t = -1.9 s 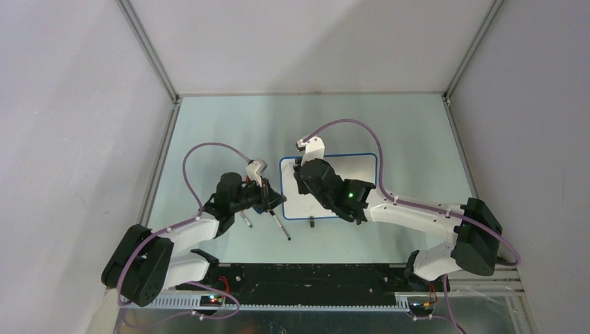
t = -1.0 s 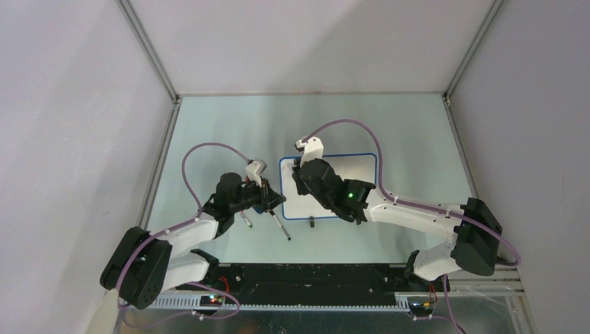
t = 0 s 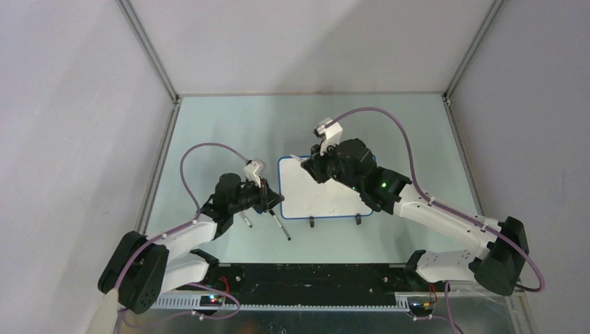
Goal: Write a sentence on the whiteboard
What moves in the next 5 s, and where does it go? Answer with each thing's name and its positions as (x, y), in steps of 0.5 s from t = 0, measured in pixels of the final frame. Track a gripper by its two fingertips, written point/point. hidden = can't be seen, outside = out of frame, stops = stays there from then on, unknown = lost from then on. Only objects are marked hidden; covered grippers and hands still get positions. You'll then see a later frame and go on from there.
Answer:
white marker with blue tip: (303, 162) (304, 169) (303, 174) (302, 174) stops
robot's right gripper: (303, 163)/(305, 162) (303, 170)/(305, 169) (302, 174)/(304, 173) stops

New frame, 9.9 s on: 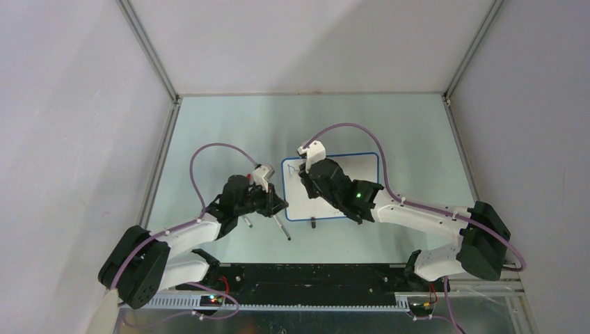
white marker with blue tip: (302, 173) (301, 176) (300, 178) (306, 183) (311, 180) (309, 179) (311, 156) (320, 167) (324, 178) (315, 179) (312, 179)
robot's right gripper: (304, 178)/(305, 177) (303, 180)/(304, 179) (300, 183)/(302, 182) (305, 186)/(306, 184) (311, 182)/(312, 181) (307, 181)/(309, 180) (309, 157)/(311, 156) (314, 170)/(316, 169) (323, 179)/(324, 179) (313, 181)/(315, 180) (311, 180)/(313, 179)

